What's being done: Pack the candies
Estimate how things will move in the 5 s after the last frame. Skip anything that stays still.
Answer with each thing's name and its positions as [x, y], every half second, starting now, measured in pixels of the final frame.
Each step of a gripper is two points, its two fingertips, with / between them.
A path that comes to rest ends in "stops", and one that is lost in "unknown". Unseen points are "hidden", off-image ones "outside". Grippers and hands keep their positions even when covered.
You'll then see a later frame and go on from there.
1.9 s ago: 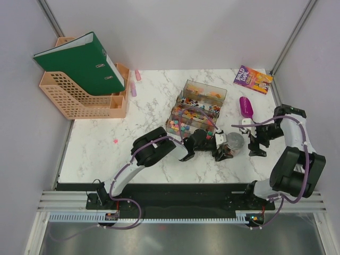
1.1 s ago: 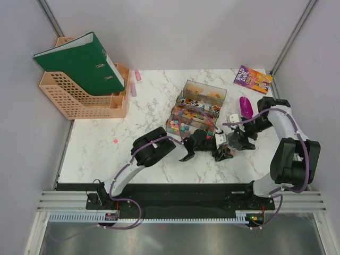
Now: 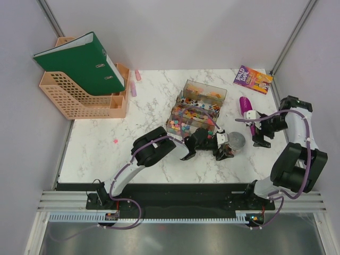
robot's right gripper: [253, 145]/[253, 128] [240, 143]/[236, 126] [238, 146]/[234, 129] [237, 150]/[233, 133] [237, 149]/[232, 132] [236, 149]/[232, 133] [234, 149]/[236, 135] [235, 151]/[242, 140] [255, 153]/[258, 137] [243, 145]/[239, 128] [239, 150]/[232, 133]

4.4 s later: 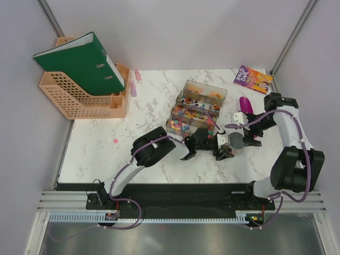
clear compartment candy box: [197, 109] [197, 109] [197, 109] [197, 109] [197, 109] [197, 109] [197, 109] [196, 109] [194, 109] [191, 110] [190, 111]
robot's left gripper: [228, 143]/[230, 157] [228, 143]/[230, 157] [228, 143]/[230, 157] [228, 143]/[230, 157] [228, 143]/[230, 157] [228, 143]/[230, 157] [229, 143]/[231, 157] [228, 141]/[229, 157] [219, 145]/[220, 160] [217, 144]/[218, 159] [210, 123]/[213, 139]
robot's right gripper: [244, 145]/[241, 127] [239, 149]/[233, 132] [239, 150]/[232, 133] [238, 150]/[233, 134] [234, 149]/[234, 135] [234, 150]/[237, 135] [253, 155]/[256, 143] [257, 152]/[259, 140] [258, 149]/[261, 137] [255, 132]/[261, 121] [252, 125]/[259, 117]

